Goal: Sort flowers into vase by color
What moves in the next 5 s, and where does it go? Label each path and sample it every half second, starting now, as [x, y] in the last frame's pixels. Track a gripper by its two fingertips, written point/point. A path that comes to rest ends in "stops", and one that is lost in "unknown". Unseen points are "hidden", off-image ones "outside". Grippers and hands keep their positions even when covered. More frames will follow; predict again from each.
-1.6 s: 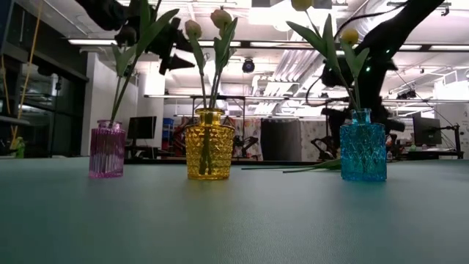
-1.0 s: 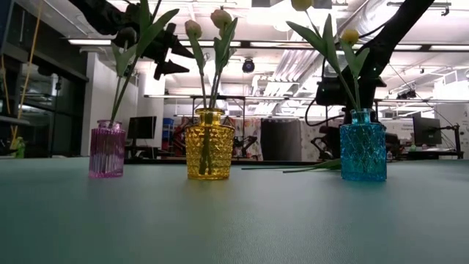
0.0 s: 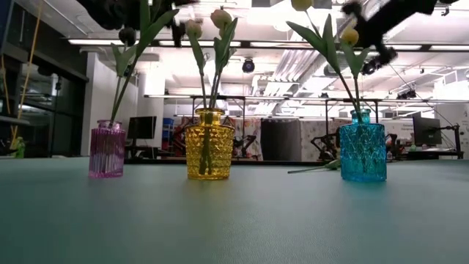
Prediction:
dark purple tulip: [347, 45] hidden hidden hidden [111, 32] [115, 43] [120, 51] [128, 51] [125, 57] stops
dark purple tulip: [139, 51] [139, 51] [139, 51] [139, 51] [140, 52] [143, 53] [143, 53] [133, 47] [129, 45] stops
robot's left gripper: [204, 24]/[201, 7] outside outside outside outside outside outside outside outside outside [208, 13]/outside
robot's right gripper: [345, 46]/[345, 46] outside outside outside outside outside outside outside outside/[282, 4] [327, 35]/[351, 35] [341, 79]/[364, 85]

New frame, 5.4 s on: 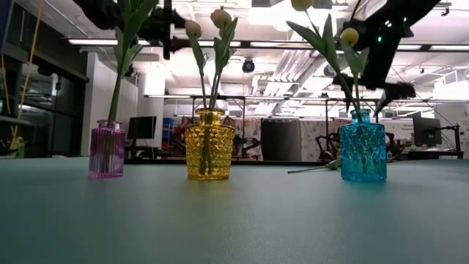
yellow tulip: [336, 166] [336, 166] [333, 149] [326, 108] [318, 67] [337, 45] [363, 29] [349, 32] [351, 46] [350, 59] [348, 72]
robot's left gripper: [197, 40]/[199, 26] [202, 82]/[201, 68] [202, 84]/[201, 69] [202, 83]/[201, 69] [198, 53]/[194, 39] outside outside outside outside outside outside
robot's right gripper: [349, 108]/[373, 114] [350, 141]/[374, 146] [325, 162]/[346, 167] [339, 166]/[341, 166] [315, 88]/[315, 88] outside outside outside [332, 8]/[332, 8] [333, 17]/[333, 18] [342, 8]/[344, 33]

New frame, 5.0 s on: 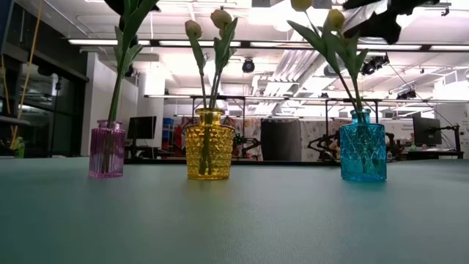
robot's left gripper: outside outside outside outside outside [117, 0]/[117, 0] [118, 3]/[118, 3] [118, 3]/[118, 3] [120, 8]/[120, 8] stops
robot's right gripper: [342, 8]/[344, 33] outside outside outside outside outside [378, 1]/[378, 1] [379, 8]/[379, 8] [379, 16]/[379, 16] [373, 65]/[373, 65] [373, 65]/[373, 65]

